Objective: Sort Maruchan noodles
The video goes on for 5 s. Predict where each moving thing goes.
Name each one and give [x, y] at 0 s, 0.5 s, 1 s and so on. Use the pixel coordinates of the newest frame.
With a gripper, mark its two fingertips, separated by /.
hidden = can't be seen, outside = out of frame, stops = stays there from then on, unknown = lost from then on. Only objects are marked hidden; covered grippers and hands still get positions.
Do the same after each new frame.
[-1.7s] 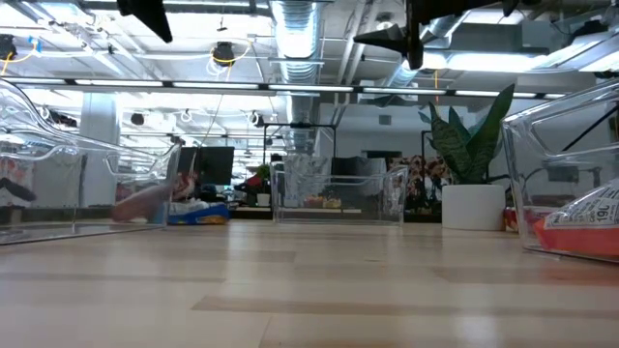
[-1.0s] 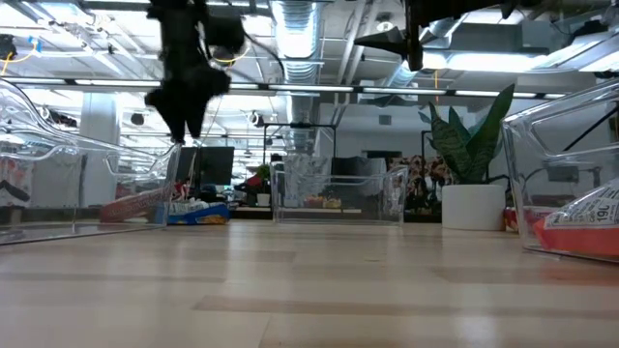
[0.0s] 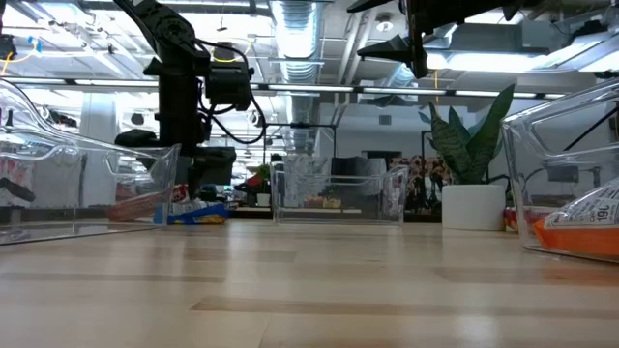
red Maruchan noodle packet: [145, 204] [148, 157] [152, 110] [169, 44] [75, 109] [80, 160] [85, 182] [82, 192] [79, 202] [75, 212] [81, 212]
blue noodle packet: [192, 214] [196, 213] [201, 213] stops
robot's left gripper: [170, 192]/[193, 197] [192, 187]/[192, 187] [195, 77]/[195, 77] [159, 0]/[159, 0] [62, 64]/[62, 64] [95, 133]/[95, 133] [106, 137]/[109, 141] [120, 104]/[128, 106] outside outside outside
robot's right gripper: [350, 11]/[358, 51] [350, 9]/[358, 51] [350, 12]/[359, 52] [351, 22]/[361, 60] [353, 34]/[364, 68] stops

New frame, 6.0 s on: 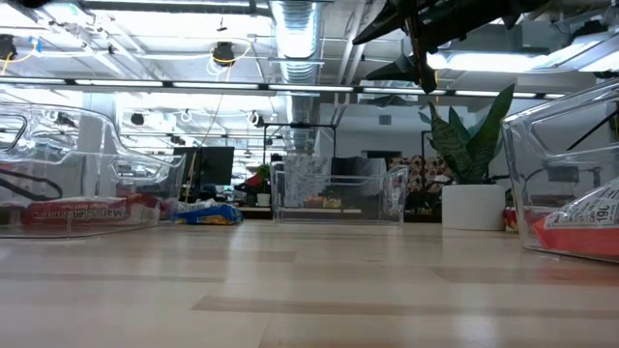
red Maruchan noodle packet: hidden hidden [50, 143] [52, 200] [46, 205] [37, 213] stops
red Maruchan noodle packet: [538, 219] [538, 219] [538, 219] [538, 219] [538, 219] [538, 219] [538, 219] [538, 219] [555, 213] [400, 112] [210, 53]
robot's left gripper: outside outside [86, 59]/[86, 59] [119, 101]/[119, 101] [102, 182]/[102, 182] [127, 119]/[127, 119] outside [190, 1]/[190, 1] [192, 0]/[192, 0] outside outside
robot's right gripper: [355, 42]/[367, 76] [355, 44]/[368, 77] [355, 44]/[368, 77] [355, 43]/[368, 76] [355, 43]/[368, 77] [370, 19]/[379, 58] [515, 166]/[545, 162] [515, 212]/[543, 193] [533, 200]/[535, 199] [408, 67]/[408, 67] outside

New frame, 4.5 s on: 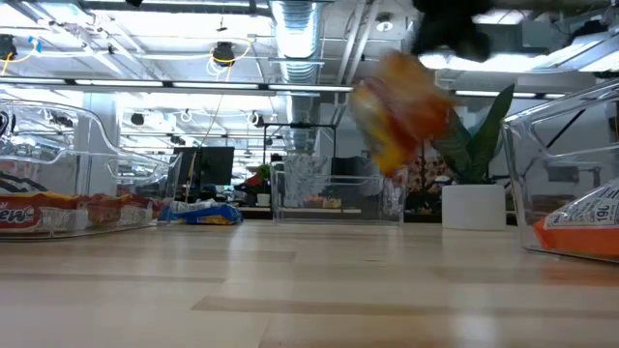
red Maruchan noodle packet: [400, 112] [210, 53] [112, 58] [99, 166] [58, 186] [58, 186] [61, 185] [64, 184] [67, 184] stops
robot's left gripper: outside outside outside outside outside outside [85, 56]/[85, 56] [10, 126]/[10, 126] [91, 180]/[91, 180] [164, 102]/[164, 102] [207, 108]/[210, 107]
robot's right gripper: [408, 67]/[408, 67] outside [134, 8]/[134, 8] [106, 51]/[109, 64] [176, 57]/[188, 87] [328, 89]/[332, 99] [365, 64]/[365, 64] [369, 84]/[369, 85] [369, 86]/[369, 87] [361, 73]/[361, 75] [353, 71]/[354, 72]

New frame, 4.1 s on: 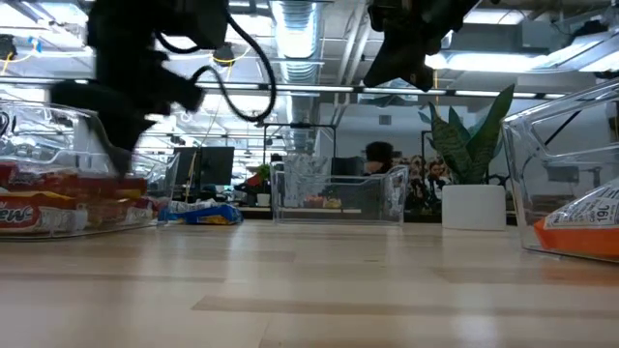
blue noodle packet: [204, 213] [204, 213] [204, 213] [205, 213] [212, 213] [216, 205] [221, 200] [231, 211] [231, 211] [232, 208] [233, 193]
robot's left gripper: [116, 178]/[116, 178] [176, 78]/[176, 78] [207, 130]/[212, 128] [199, 200]/[211, 199] [210, 208]/[222, 207] [213, 207]/[214, 207] [223, 138]/[223, 138] [221, 113]/[221, 113] [221, 187]/[236, 182] [222, 200]/[242, 196] [230, 217]/[245, 213]
robot's right gripper: [369, 86]/[369, 86] [357, 71]/[358, 72] [353, 71]/[354, 72] [353, 69]/[354, 71] [353, 69]/[354, 71] [353, 69]/[354, 71] [350, 65]/[350, 67] [341, 54]/[342, 56] [341, 56]/[341, 58] stops

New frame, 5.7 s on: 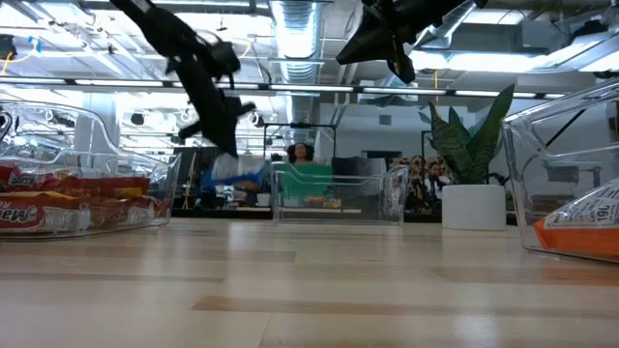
blue noodle packet: [236, 172] [243, 92] [265, 69] [308, 130] [311, 177] [305, 210] stops
clear plastic bin: [582, 176] [582, 176] [582, 176] [582, 176] [582, 176] [582, 176] [582, 176] [582, 176] [586, 176] [592, 176] [595, 176]
orange noodle packet: [592, 222] [592, 222] [592, 222] [592, 222] [592, 222] [592, 222] [592, 222] [592, 222] [598, 223] [605, 225] [609, 225]
robot's left gripper: [235, 157]/[235, 157] [232, 74]/[232, 74] [249, 46]/[249, 46] [303, 111]/[303, 111] [292, 145]/[299, 144] [288, 56]/[298, 41] outside outside outside outside outside
robot's right gripper: [340, 60]/[341, 62] [335, 53]/[336, 55] [343, 26]/[344, 30] [391, 14]/[394, 28] [393, 14]/[396, 27] [492, 3]/[492, 28] outside outside stops

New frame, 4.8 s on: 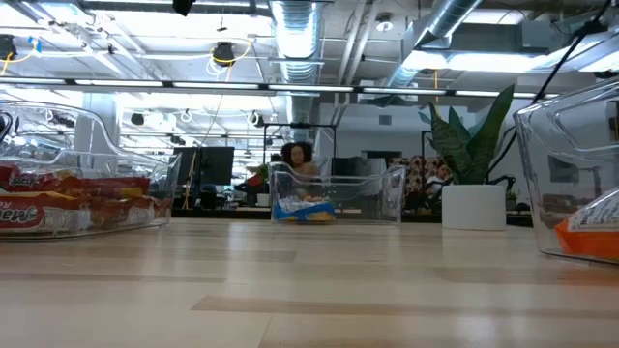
blue noodle packet: hidden hidden [382, 28] [365, 97] [350, 160] [345, 192] [341, 200] stops
robot's left gripper: outside outside outside outside outside outside outside outside outside [156, 26]/[156, 26] [156, 58]/[156, 58]
robot's right gripper: outside outside outside [354, 89]/[354, 89] [343, 137]/[344, 138] [354, 128]/[365, 136] [364, 34]/[370, 54] outside outside outside outside

